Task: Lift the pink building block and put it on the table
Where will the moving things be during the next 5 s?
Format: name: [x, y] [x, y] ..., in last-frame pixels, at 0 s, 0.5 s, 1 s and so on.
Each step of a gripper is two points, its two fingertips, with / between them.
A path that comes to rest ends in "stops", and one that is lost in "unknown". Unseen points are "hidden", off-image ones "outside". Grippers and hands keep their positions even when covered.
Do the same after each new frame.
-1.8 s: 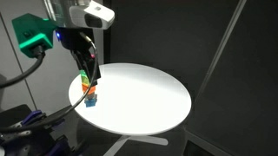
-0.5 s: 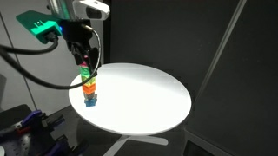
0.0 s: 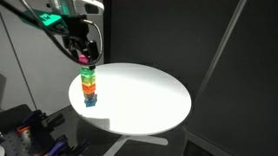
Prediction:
gripper: [92, 70]/[77, 62] [89, 65]/[73, 60] [89, 61]/[71, 57] [91, 59]/[74, 56] [91, 60]/[75, 57] [89, 58]/[73, 56] [91, 56]/[75, 55] [93, 56]/[78, 54] stops

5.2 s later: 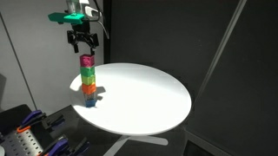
pink building block: [87, 61] [87, 61] [87, 61] [87, 61] [88, 60] [91, 57] [99, 57] [109, 61] [119, 70] [124, 78] [126, 87]
gripper: [92, 56]/[78, 53] [93, 56]/[78, 53] [94, 57]/[80, 55] [94, 58]/[83, 56] [93, 58]/[85, 56] [94, 53]/[86, 52] [103, 52]/[95, 50] [113, 58]/[105, 55] [124, 67]/[117, 64] [130, 76]/[123, 73] [131, 86]/[124, 82]

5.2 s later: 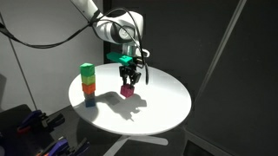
pink building block: [127, 91] [126, 96] [126, 97] [126, 97] [126, 97] [125, 98] [126, 101] [128, 105] [130, 108] stops
gripper: [131, 89]/[125, 86] [130, 95]/[124, 91] [130, 96]/[124, 92] [130, 95]/[124, 92] [130, 95]/[124, 92] [129, 96]/[124, 93] [130, 99]/[124, 96] [133, 103]/[127, 100] [135, 105]/[127, 100] [135, 105]/[126, 98] [130, 99]/[121, 93]

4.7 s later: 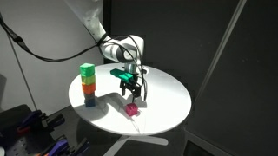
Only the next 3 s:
gripper: [134, 102]/[124, 96] [127, 96]/[117, 90] [121, 89]/[111, 83] [115, 82]/[105, 76] [112, 77]/[101, 71] [109, 72]/[98, 66] [108, 72]/[96, 66]

